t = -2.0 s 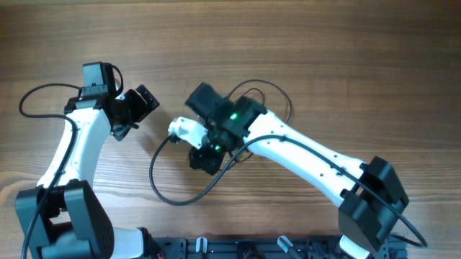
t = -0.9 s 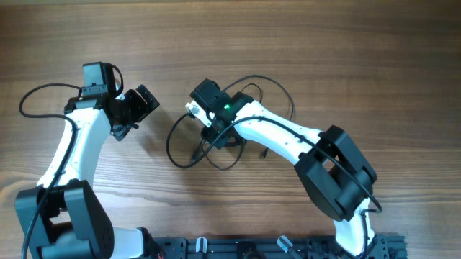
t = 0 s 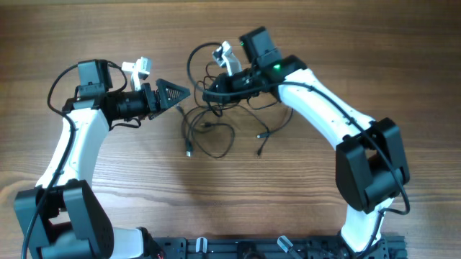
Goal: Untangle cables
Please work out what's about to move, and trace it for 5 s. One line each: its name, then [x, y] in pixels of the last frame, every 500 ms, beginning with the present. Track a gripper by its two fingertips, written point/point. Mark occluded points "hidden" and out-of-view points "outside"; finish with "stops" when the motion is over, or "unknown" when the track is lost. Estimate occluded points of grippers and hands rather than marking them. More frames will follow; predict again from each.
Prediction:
tangled black cables: [227, 112] [225, 115] [225, 117] [225, 120] [225, 123] stops
robot's left gripper: [176, 100]/[188, 92] [189, 105]/[193, 88] [204, 91]/[204, 91] [201, 96]/[201, 96] [183, 101]/[186, 94] [168, 112]/[176, 95] stops
robot's right gripper: [203, 98]/[203, 98] [200, 102]/[201, 102] [201, 104]/[201, 103] [210, 97]/[211, 96] [228, 123]/[232, 123] [197, 167]/[202, 164] [210, 167]/[218, 164] [204, 161]/[210, 158] [199, 171]/[205, 168] [200, 167]/[206, 163] [203, 167]/[209, 162]

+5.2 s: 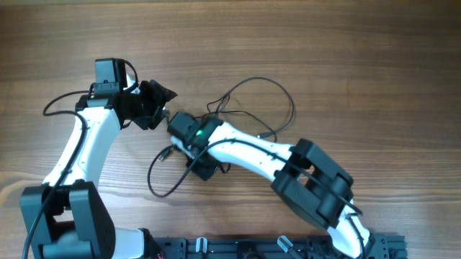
tangled black cables: [225, 127] [225, 127] [222, 124] [220, 122] [222, 120] [222, 119] [221, 118] stops
robot's left gripper: [166, 113]/[175, 95] [164, 116]/[177, 94] [176, 117]/[184, 100] [186, 116]/[189, 103] [189, 109]/[190, 99] [196, 105]/[197, 96] [197, 97]/[197, 96] stops
robot's right gripper: [203, 172]/[207, 167] [200, 173]/[200, 173] [196, 135]/[197, 135] [186, 122]/[186, 122] [196, 111]/[196, 111] [194, 113]/[194, 113] [197, 109]/[197, 109] [206, 102]/[210, 104] [201, 102]/[207, 108] [201, 93]/[206, 98] [201, 84]/[208, 92]

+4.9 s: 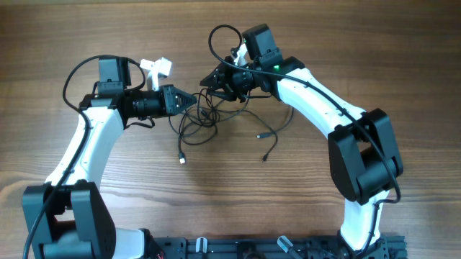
tangled black cables: [219, 115] [219, 113] [217, 105] [210, 101] [208, 106] [209, 110] [209, 115] [206, 120] [202, 120] [201, 116] [203, 117]
robot's left gripper: [195, 99]/[195, 99] [195, 100]/[195, 100] [188, 104]/[188, 104] [189, 103]/[189, 103] [167, 107]/[167, 106] [183, 107]/[183, 107] [197, 120]/[197, 120] [150, 145]/[150, 145] [117, 122]/[117, 122] [117, 104]/[117, 104] [124, 50]/[124, 50]
robot's right gripper: [201, 84]/[207, 91] [198, 93]/[198, 93] [190, 59]/[190, 59] [186, 33]/[187, 33] [228, 11]/[228, 11] [226, 72]/[238, 60] [213, 73]/[229, 84] [209, 74]/[224, 83] [208, 75]/[221, 84] [221, 58]/[234, 69] [275, 52]/[283, 67]

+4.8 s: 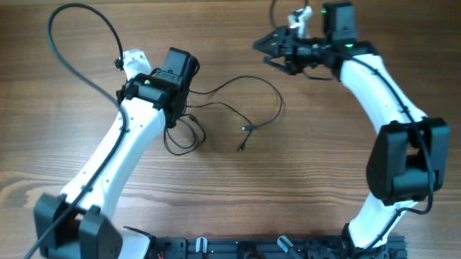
tangled black cables: [200, 116] [207, 118] [212, 120] [216, 124] [221, 131] [223, 135] [223, 135] [223, 134] [225, 123] [231, 113] [239, 108]
robot's left gripper: [123, 92]/[123, 92] [173, 27]/[173, 27] [223, 83]/[223, 83] [243, 126]/[243, 126] [244, 157]/[244, 157] [254, 173]/[254, 173] [254, 173]/[254, 173] [254, 173]/[254, 173] [254, 173]/[254, 173] [254, 173]/[254, 173] [256, 128]/[256, 128]
robot's right gripper: [258, 46]/[267, 60] [273, 58]/[282, 68] [272, 61]/[278, 67] [241, 80]/[248, 79] [211, 110]/[220, 103] [209, 138]/[215, 131] [209, 150]/[214, 144] [208, 138]/[208, 138] [180, 93]/[180, 92] [220, 43]/[220, 43] [217, 69]/[217, 69]

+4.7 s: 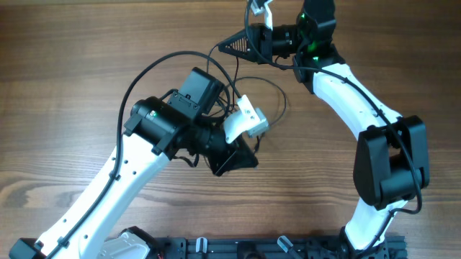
tangled black cables: [234, 110] [242, 107] [251, 104] [251, 102] [241, 106] [236, 114] [234, 118] [232, 122] stops
robot's left gripper: [256, 164]/[256, 164] [252, 129]/[252, 129] [243, 174]/[244, 174] [195, 124]/[195, 124] [157, 91]/[157, 91] [140, 95]/[140, 94] [134, 96]/[135, 96] [151, 104]/[168, 98] [176, 114]/[195, 107] [167, 112]/[200, 101] [167, 113]/[200, 101]
robot's right gripper: [220, 49]/[220, 49] [215, 64]/[215, 64] [257, 9]/[257, 9] [335, 25]/[335, 26] [328, 60]/[328, 61] [311, 83]/[311, 83] [309, 85]/[309, 85] [309, 85]/[309, 85] [313, 84]/[335, 97] [265, 111]/[286, 130] [247, 124]/[263, 146]

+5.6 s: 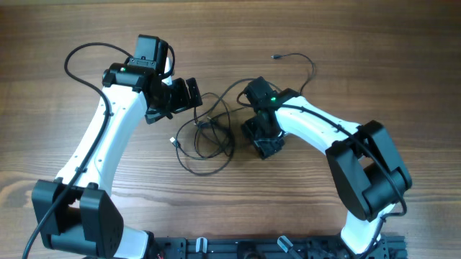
tangled black cables: [230, 124] [230, 122] [231, 116] [242, 97] [254, 95] [261, 99] [265, 104] [263, 107] [263, 106] [266, 102] [268, 99]
robot's left gripper: [167, 112]/[200, 101] [167, 112]/[200, 101] [167, 112]/[200, 101] [167, 112]/[200, 100] [167, 112]/[200, 100] [167, 112]/[200, 101] [167, 112]/[200, 100] [193, 110]/[212, 99] [228, 117]/[230, 117] [224, 121]/[226, 120] [218, 129]/[218, 129]
robot's right gripper: [248, 139]/[259, 156] [251, 142]/[251, 143] [236, 77]/[237, 77] outside outside outside outside [278, 14]/[278, 14] [275, 10]/[276, 10] outside outside

